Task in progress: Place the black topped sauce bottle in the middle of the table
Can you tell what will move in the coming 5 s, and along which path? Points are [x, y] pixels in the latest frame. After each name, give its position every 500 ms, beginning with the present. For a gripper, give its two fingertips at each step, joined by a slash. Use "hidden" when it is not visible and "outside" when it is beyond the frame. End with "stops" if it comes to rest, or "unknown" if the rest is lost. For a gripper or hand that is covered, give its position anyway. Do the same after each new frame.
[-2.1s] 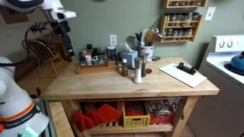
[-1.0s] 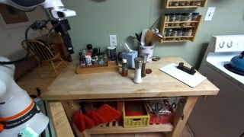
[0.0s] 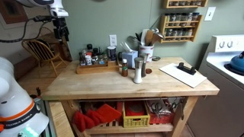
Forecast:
black topped sauce bottle: [82, 60] [82, 60] [82, 60] [82, 60] [82, 60] [82, 60] [82, 60] [82, 60] [82, 58] [82, 53] [81, 49]
gripper: [63, 45]/[68, 42] [67, 44]/[71, 41] [67, 44]/[71, 41] [72, 48]/[75, 45] [77, 53]/[80, 49] [79, 54]/[82, 51] [80, 56]/[83, 53] [81, 56]/[82, 54] [81, 55]/[82, 54] [78, 49]/[79, 48] [79, 42]/[80, 41]

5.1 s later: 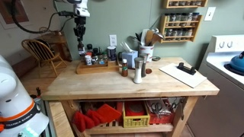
black topped sauce bottle: [81, 49] [92, 50] [96, 52] [102, 54] [109, 57] [115, 61] [118, 65] [120, 66] [122, 67] stops
gripper: [80, 42]/[81, 41] [90, 42]/[93, 41] [96, 46]/[99, 44] [97, 46]/[100, 45] [107, 50]/[109, 49] [114, 54]/[116, 53] [117, 57]/[119, 57] [120, 59]/[123, 59] [123, 60]/[126, 59] stops

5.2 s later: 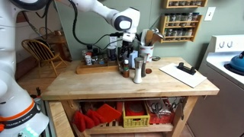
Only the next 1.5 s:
gripper: [121, 59]/[127, 58] [117, 53]/[124, 50] [103, 46]/[108, 42] [93, 44]/[96, 42]

